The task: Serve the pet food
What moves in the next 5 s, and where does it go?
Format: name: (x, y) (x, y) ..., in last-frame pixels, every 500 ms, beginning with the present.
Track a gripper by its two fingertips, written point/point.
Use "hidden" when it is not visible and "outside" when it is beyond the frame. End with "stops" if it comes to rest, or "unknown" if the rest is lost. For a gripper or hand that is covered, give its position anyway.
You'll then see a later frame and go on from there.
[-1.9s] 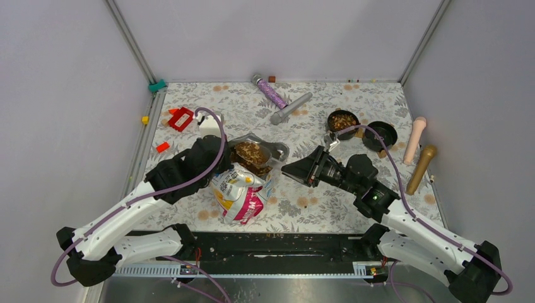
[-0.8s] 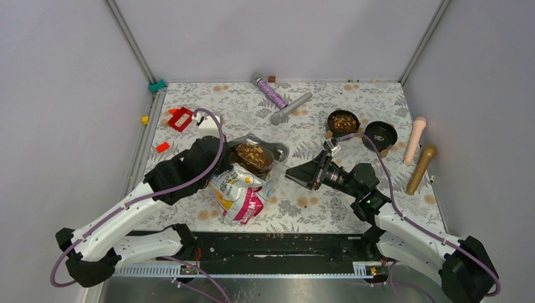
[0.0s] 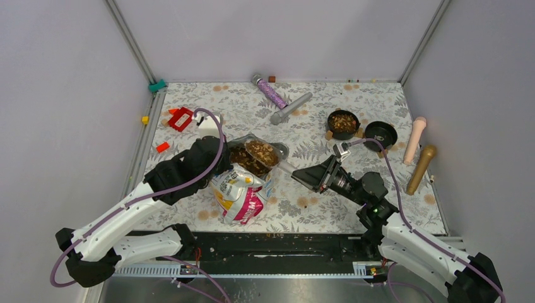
clear plastic scoop: (270, 158) (268, 158) (266, 159) (276, 147) (295, 128) (315, 108) (338, 108) (352, 113) (354, 121) (355, 127) (357, 129)
robot's right gripper: (293, 172)/(292, 174) (292, 172)/(291, 173) (289, 173)/(288, 175) (294, 172)/(292, 173) (303, 152)/(301, 153) (323, 126)/(323, 128) (346, 119)/(347, 123) (363, 122)/(364, 126) (360, 127)/(361, 131) (363, 132)/(365, 136) (365, 135)/(367, 139)

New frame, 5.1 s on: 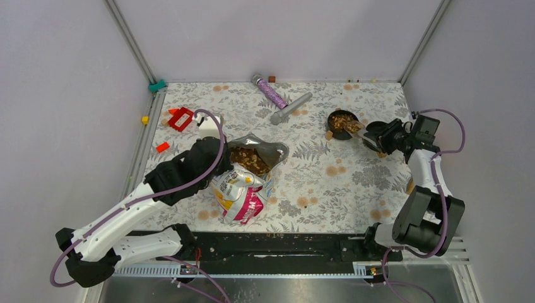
robot's right gripper: (365, 135)/(367, 139) (365, 132)/(368, 136) (361, 130)/(365, 134) (358, 127)/(361, 131) (361, 128)/(364, 132) (359, 128)/(363, 132) (355, 125)/(359, 128) (359, 126)/(363, 130) stops

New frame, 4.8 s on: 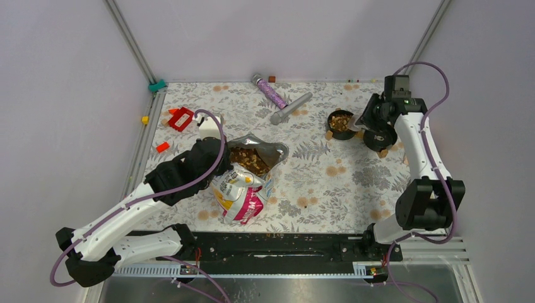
clear plastic scoop: (355, 124) (364, 115) (335, 116) (304, 135) (286, 157) (278, 158) (272, 157) (266, 159) (260, 161) (254, 163) (252, 165)
robot's right gripper: (357, 124)/(362, 126) (363, 120)/(368, 124) (345, 130)/(348, 133) (319, 150)/(321, 151) (306, 166)/(309, 166) (293, 161)/(299, 161) (280, 162)/(286, 161) (269, 169)/(275, 168) (262, 174)/(268, 174) (256, 173)/(260, 175) (262, 172)/(264, 175)

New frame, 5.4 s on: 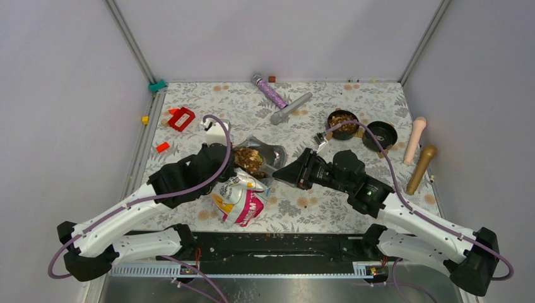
clear plastic scoop: (257, 164) (257, 165) (257, 165) (263, 164) (267, 163) (262, 162) (257, 160) (262, 164) (269, 168) (275, 170) (277, 168)
robot's right gripper: (273, 174)/(275, 176) (277, 175)/(280, 177) (273, 176)/(276, 177) (277, 177)/(279, 178) (286, 176)/(288, 178) (280, 177)/(282, 179) (273, 168)/(275, 170) (282, 172)/(284, 173) (291, 177)/(293, 179) (297, 180)/(298, 181) (299, 179)/(300, 181)

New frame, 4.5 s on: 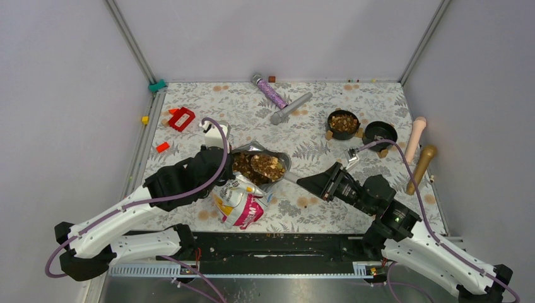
clear plastic scoop: (275, 170) (278, 168) (280, 166) (285, 158) (290, 148) (300, 136) (308, 127) (319, 118) (336, 117) (356, 119) (370, 126)
robot's right gripper: (297, 180)/(299, 181) (300, 179)/(301, 180) (302, 177)/(303, 179) (305, 172)/(306, 173) (309, 162)/(310, 164) (315, 152)/(316, 154) (318, 144)/(320, 146) (329, 132)/(330, 135) (343, 131)/(343, 134) (360, 133)/(360, 137) (376, 139)/(375, 144)

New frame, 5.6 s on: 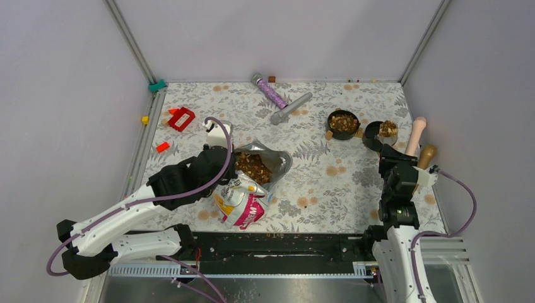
robot's right gripper: (386, 145)/(386, 150) (383, 151)/(382, 156) (382, 149)/(382, 154) (385, 147)/(385, 152) (386, 144)/(386, 150) (388, 142)/(388, 147) (389, 140)/(389, 146) (391, 135)/(392, 141) (392, 133)/(394, 139) stops

